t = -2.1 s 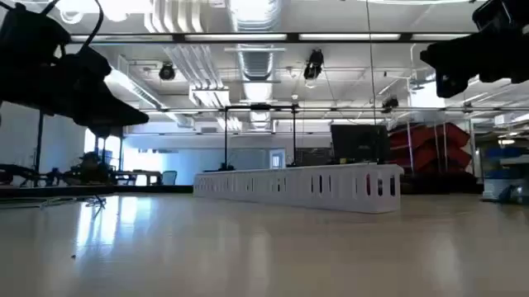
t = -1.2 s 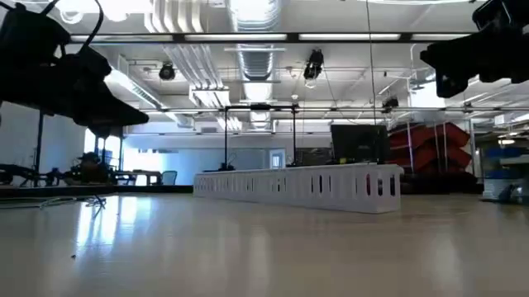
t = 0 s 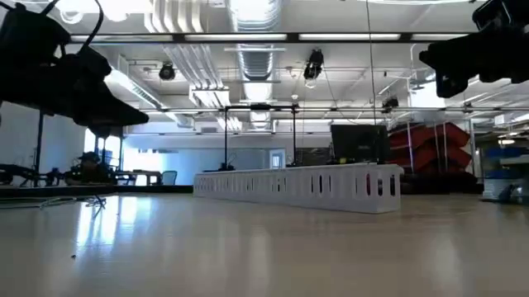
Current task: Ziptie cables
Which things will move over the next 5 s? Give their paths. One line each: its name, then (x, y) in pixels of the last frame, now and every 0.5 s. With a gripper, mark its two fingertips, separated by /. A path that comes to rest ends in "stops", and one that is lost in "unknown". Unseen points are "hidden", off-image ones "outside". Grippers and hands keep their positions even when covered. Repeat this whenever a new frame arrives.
white slotted cable duct: (304, 186) (304, 186) (304, 186) (304, 186) (304, 186) (304, 186) (304, 186) (304, 186) (284, 185) (265, 182) (267, 180)
left gripper: (149, 118)/(147, 120) (150, 115)/(149, 118) (152, 111)/(150, 115) (153, 109)/(151, 112) (151, 56)/(150, 59) (151, 51)/(147, 46) (151, 50)/(146, 40) (152, 52)/(147, 44) (153, 57)/(148, 49) (154, 67)/(147, 56) (155, 73)/(145, 59)
right gripper: (419, 55)/(428, 47) (419, 53)/(428, 46) (419, 51)/(427, 45) (441, 50)/(446, 51) (347, 65)/(350, 74) (304, 116)/(317, 123) (276, 158)/(295, 162) (273, 178)/(292, 180) (270, 185)/(283, 183) (265, 176)/(274, 171) (260, 158)/(271, 154)

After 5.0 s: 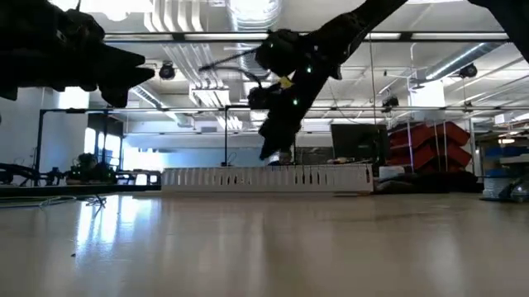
bundle of coloured wires: (55, 202) (55, 202) (55, 202) (55, 202) (66, 203) (121, 205) (191, 205) (206, 205) (207, 205) (212, 205) (225, 191)
left gripper: (155, 73)/(145, 59) (145, 79)/(136, 66) (142, 78)/(136, 67) (140, 77)/(134, 66) (138, 76)/(131, 65) (131, 89)/(119, 79) (110, 165)/(94, 163) (101, 189)/(83, 191) (106, 199)/(90, 203) (123, 204)/(116, 207) (140, 155)/(135, 158)
right gripper: (260, 158)/(271, 154) (161, 134)/(177, 138) (87, 190)/(107, 191) (99, 197)/(112, 198) (133, 203)/(139, 204) (249, 204)/(255, 203) (362, 193)/(369, 193) (358, 178)/(363, 181) (297, 137)/(301, 141) (258, 136)/(265, 141) (234, 101)/(240, 106)

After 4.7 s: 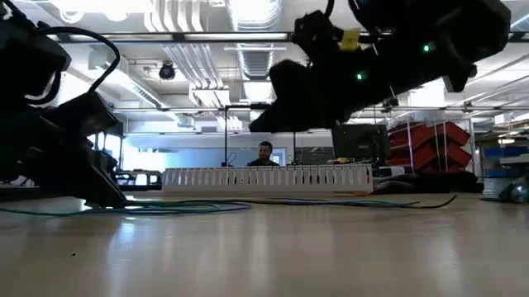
bundle of coloured wires: (213, 205) (233, 181) (277, 148) (296, 123) (287, 104) (233, 155) (193, 197) (194, 208) (212, 208) (228, 207) (231, 207)
left gripper: (126, 205)/(122, 207) (149, 122)/(144, 125) (248, 62)/(244, 64) (222, 34)/(219, 37) (207, 27)/(203, 31) (149, 91)/(143, 94) (80, 168)/(71, 170) (57, 208)/(45, 208) (42, 201)/(31, 201) (12, 181)/(5, 181) outside
right gripper: (249, 126)/(255, 131) (225, 85)/(231, 90) (188, 67)/(193, 72) (274, 96)/(280, 99) (346, 129)/(352, 132) (296, 131)/(301, 135) (241, 169)/(247, 171) (256, 199)/(264, 200) (277, 182)/(285, 184) (277, 150)/(283, 153) (280, 154)/(287, 158)

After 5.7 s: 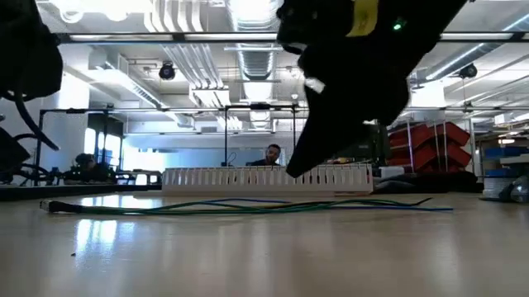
black zip tie: hidden hidden (20, 204) (21, 203) (38, 181) (76, 112) (95, 109) (98, 100) (103, 149) (109, 214) (109, 214)
left gripper: outside (0, 196)/(0, 196) (17, 200)/(7, 202) (18, 206)/(9, 207) (56, 178)/(51, 181) (130, 93)/(127, 97) (167, 77)/(165, 82) (173, 46)/(170, 52) (158, 47)/(149, 38) (139, 59)/(122, 31) (141, 119)/(121, 73)
right gripper: (287, 172)/(294, 177) (316, 165)/(325, 172) (312, 163)/(322, 171) (302, 154)/(312, 161) (251, 95)/(265, 109) (207, 30)/(221, 47) (199, 31)/(217, 48) (188, 7)/(204, 12) (189, 23)/(202, 29) (192, 52)/(203, 62) (203, 189)/(211, 198)

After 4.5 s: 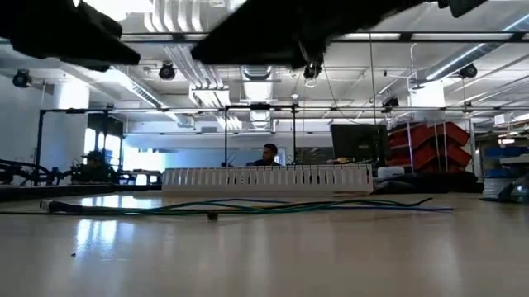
black zip tie: (109, 214) (109, 214) (109, 214) (109, 214) (107, 216) (108, 175) (109, 134) (107, 93) (98, 63) (92, 59) (89, 63)
left gripper: (139, 59)/(122, 31) (141, 119)/(121, 73) (136, 133)/(121, 83) (123, 130)/(118, 81) (93, 130)/(112, 87) (103, 124)/(106, 91) (114, 117)/(99, 94) (131, 79)/(109, 68) (140, 51)/(113, 50) (143, 43)/(117, 46) (137, 44)/(120, 47)
right gripper: (192, 52)/(203, 62) (203, 189)/(211, 198) (212, 215)/(221, 223) (197, 211)/(203, 220) (191, 212)/(197, 219) (199, 169)/(206, 177) (207, 126)/(216, 134) (206, 72)/(214, 81) (189, 34)/(197, 41) (174, 24)/(180, 31) (162, 21)/(169, 28)

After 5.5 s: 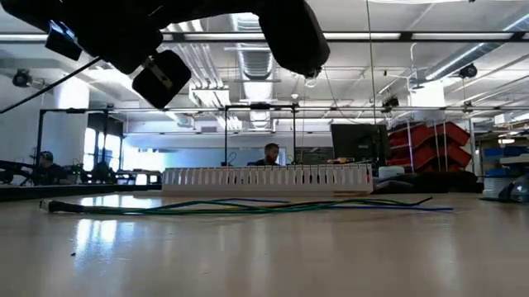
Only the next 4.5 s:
black zip tie: (87, 66) (88, 71) (81, 50) (72, 47) (70, 48) (67, 45) (125, 60) (196, 80) (258, 98) (285, 122)
left gripper: (132, 45)/(122, 48) (129, 46)/(121, 49) (114, 30)/(106, 33) (105, 24)/(97, 28) (103, 21)/(95, 25) (110, 21)/(92, 21) (131, 56)/(132, 47) (154, 95)/(173, 76) (169, 114)/(174, 87) (169, 134)/(169, 101)
right gripper: (150, 18)/(157, 26) (178, 0)/(190, 0) outside (136, 0)/(145, 0) (136, 0)/(145, 0) (136, 0)/(145, 0) (184, 0)/(191, 0) (238, 3)/(244, 3) (269, 16)/(275, 18) (282, 39)/(289, 43)

